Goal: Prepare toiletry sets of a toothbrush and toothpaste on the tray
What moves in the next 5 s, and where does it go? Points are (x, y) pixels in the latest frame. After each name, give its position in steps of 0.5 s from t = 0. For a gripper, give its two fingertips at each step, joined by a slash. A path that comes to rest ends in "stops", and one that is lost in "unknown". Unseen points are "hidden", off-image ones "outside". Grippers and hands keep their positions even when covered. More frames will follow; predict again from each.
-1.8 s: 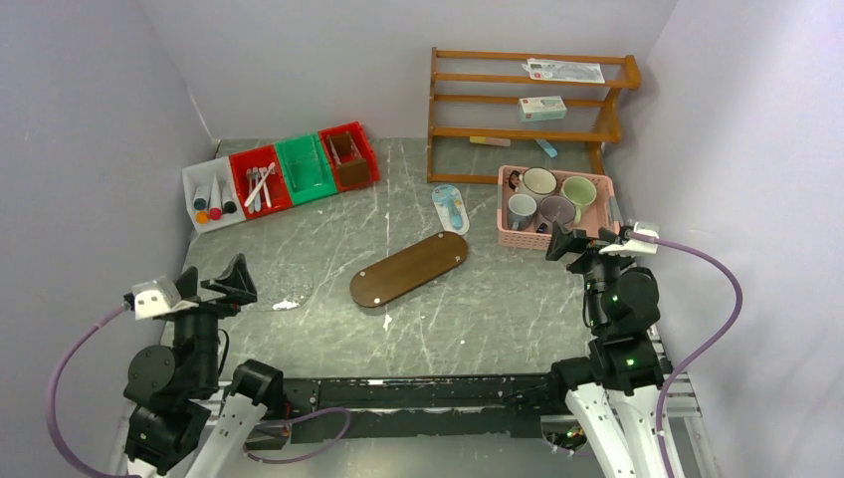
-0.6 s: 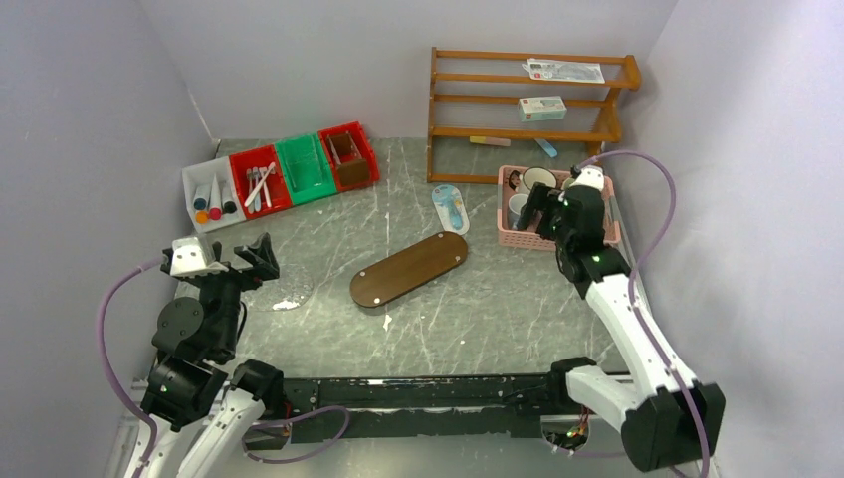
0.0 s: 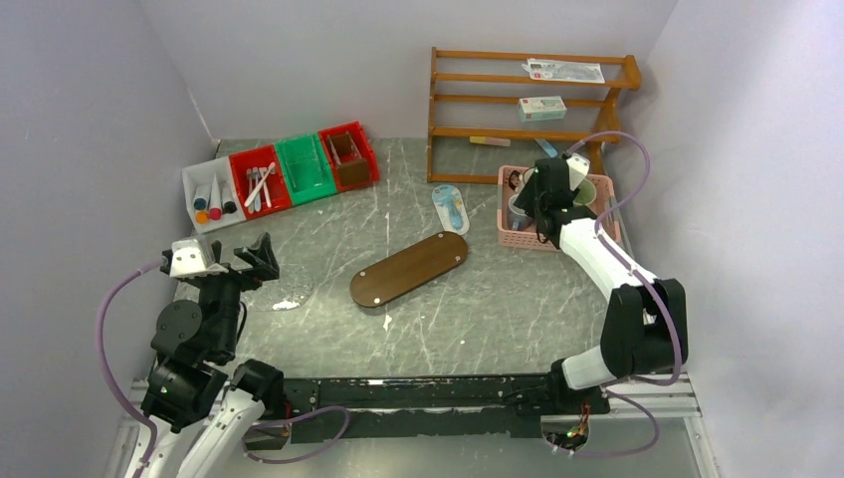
light blue-grey mug: (522, 211) (522, 211) (520, 211) (523, 206) (497, 191) (458, 215) (451, 235) stops
robot's right gripper: (524, 198)/(543, 209) (528, 209)/(536, 214) (529, 210)/(533, 213) (536, 207)/(538, 208) (511, 188)/(514, 188) (470, 207)/(473, 207) (464, 229)/(467, 228) (462, 229)/(465, 228) stops

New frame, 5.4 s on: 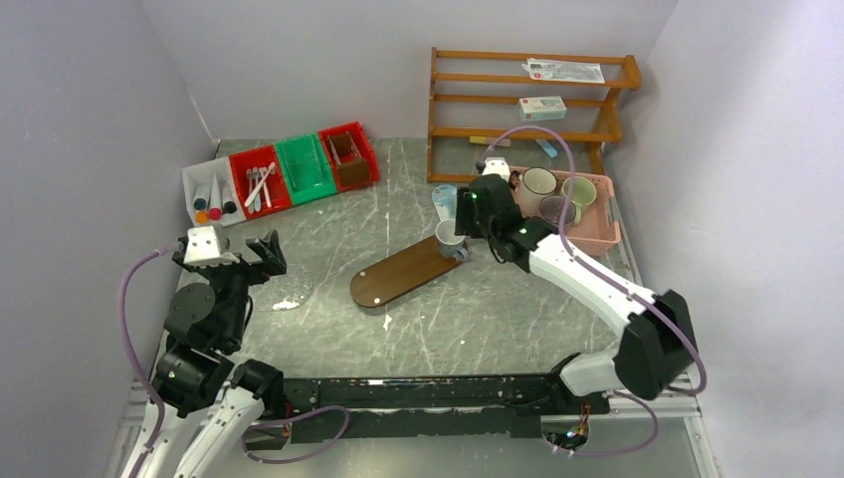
clear plastic toothbrush holder: (305, 168) (305, 168) (305, 168) (305, 168) (305, 168) (305, 168) (305, 168) (303, 164) (303, 160) (314, 175) (332, 203)
robot's left gripper: (227, 236)/(273, 229) (252, 220)/(296, 214) (297, 201)/(333, 196) (298, 169)/(329, 162) (302, 155)/(324, 150) (310, 156)/(319, 155) (315, 154)/(316, 154) (313, 149)/(314, 149) (305, 141)/(306, 141) (307, 163)/(308, 163) (324, 201)/(324, 201)
robot's right gripper: (458, 219)/(481, 218) (486, 217)/(528, 218) (505, 222)/(546, 225) (504, 222)/(545, 226) (503, 223)/(544, 226) (500, 224)/(541, 227) (499, 224)/(540, 227) (498, 225)/(539, 227) (482, 226)/(522, 222) (455, 242)/(489, 233) (434, 241)/(464, 234)

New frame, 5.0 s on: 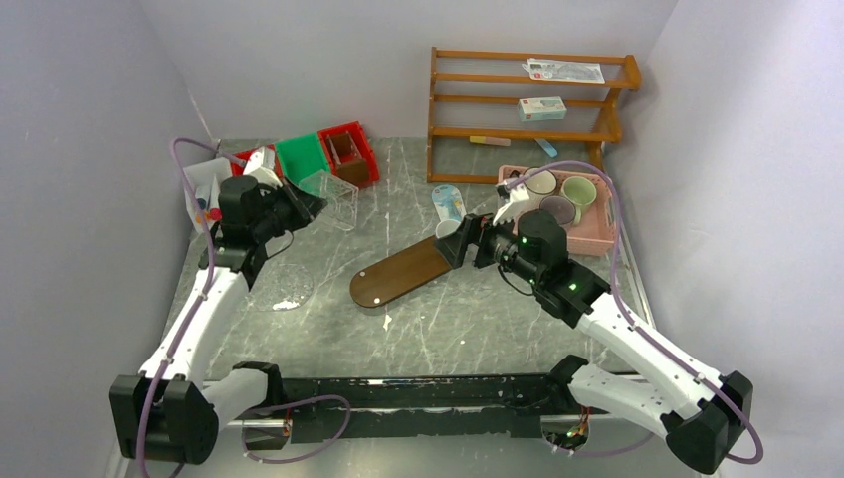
clear plastic toothbrush holder: (330, 201) (350, 222) (365, 237) (373, 241) (380, 244) (384, 246) (386, 246) (396, 253) (406, 258) (413, 261) (415, 261)
robot's left gripper: (324, 201)/(324, 201) (343, 225)/(343, 224) (349, 236)/(350, 236) (354, 236)/(354, 236) (361, 240)/(361, 239) (366, 241)/(366, 241) (356, 237)/(370, 235) (293, 212)/(326, 208) (252, 216)/(296, 209) stops
robot's right gripper: (434, 242)/(464, 234) (400, 245)/(428, 241) (377, 245)/(400, 243) (367, 241)/(383, 241) (368, 241)/(381, 241) (374, 240)/(382, 240) (385, 242)/(393, 241) (396, 254)/(403, 251) (409, 256)/(416, 253) (414, 260)/(421, 258) (415, 261)/(422, 258)

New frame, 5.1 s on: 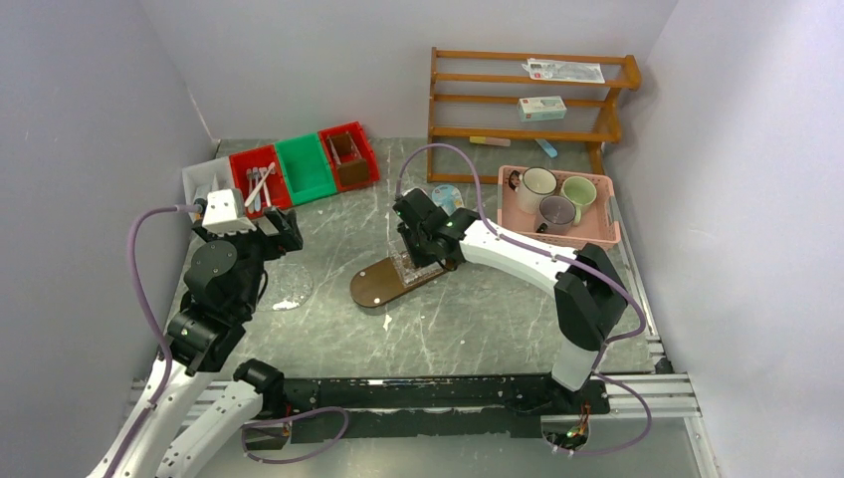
robot's left gripper: (247, 216)/(291, 209) (247, 216)/(291, 209) (248, 216)/(291, 209) (249, 215)/(292, 209) (249, 215)/(292, 209) (250, 215)/(293, 209) (252, 216)/(295, 213) (260, 218)/(303, 218) stops
robot's right gripper: (415, 261)/(422, 258) (416, 261)/(423, 258) (415, 261)/(422, 258) (416, 261)/(423, 258) (414, 257)/(425, 253) (438, 223)/(457, 218) (511, 197)/(534, 201) (557, 196)/(577, 207) (562, 213)/(577, 223) (563, 224)/(569, 228) (567, 223)/(570, 225)

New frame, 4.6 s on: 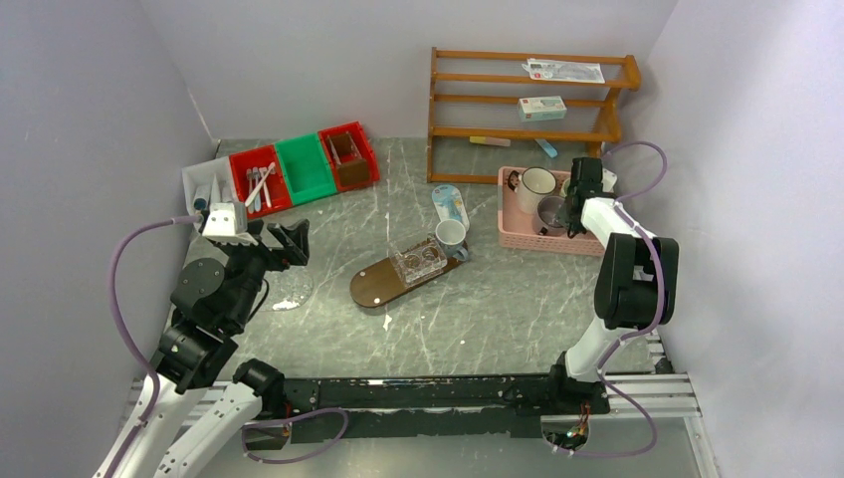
purple mug with black handle: (553, 215) (554, 211) (528, 196) (488, 193) (432, 199) (400, 207) (385, 214) (380, 217) (377, 220) (366, 233) (354, 245)
robot's left gripper: (263, 218)/(306, 219) (267, 218)/(309, 219) (280, 218)/(321, 220) (312, 215)/(348, 218) (347, 208)/(379, 211) (370, 210)/(400, 212) (359, 210)/(380, 210) (350, 219)/(367, 218) (353, 221)/(361, 221) (342, 229)/(348, 229) (329, 244)/(330, 243)
robot's right gripper: (565, 225)/(568, 227) (568, 220)/(571, 221) (542, 202)/(545, 203) (503, 191)/(506, 192) (445, 194)/(448, 194) (409, 209)/(412, 209) (398, 214)/(401, 213) (396, 215)/(399, 215) (390, 219)/(393, 218) (377, 230)/(382, 229) (350, 233)/(364, 230)

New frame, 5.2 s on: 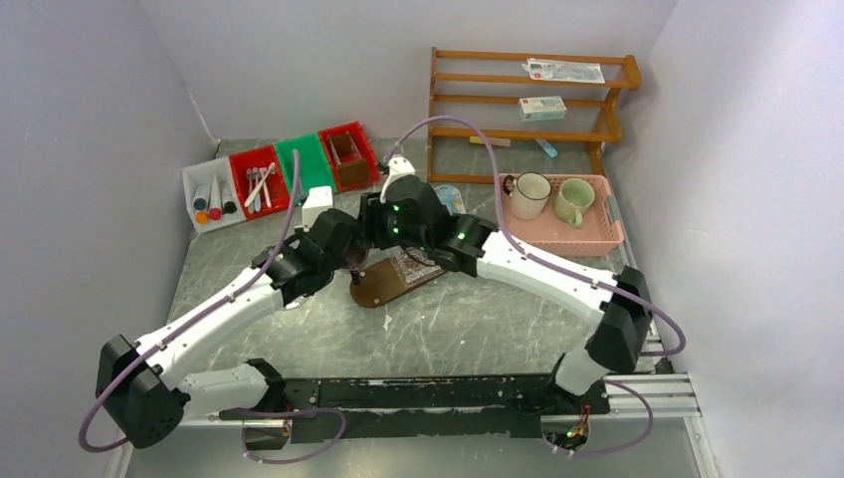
purple mug with black handle: (351, 248) (358, 264) (364, 274) (369, 274) stops
robot's left gripper: (328, 247)/(329, 247) (338, 264)/(339, 264) (349, 268)/(350, 268) (354, 273)/(355, 273) (355, 274)/(358, 273) (345, 270)/(363, 266) (309, 247)/(349, 237) (277, 221)/(322, 216) (260, 219)/(304, 211) (254, 219)/(296, 208) (238, 207)/(276, 191)
robot's right gripper: (351, 231)/(368, 227) (400, 222)/(433, 217) (435, 221)/(476, 220) (441, 220)/(483, 220) (442, 220)/(484, 220) (441, 220)/(484, 220) (455, 216)/(499, 216) (490, 193)/(533, 198) (511, 175)/(552, 183) (523, 179)/(560, 192) (523, 194)/(560, 207)

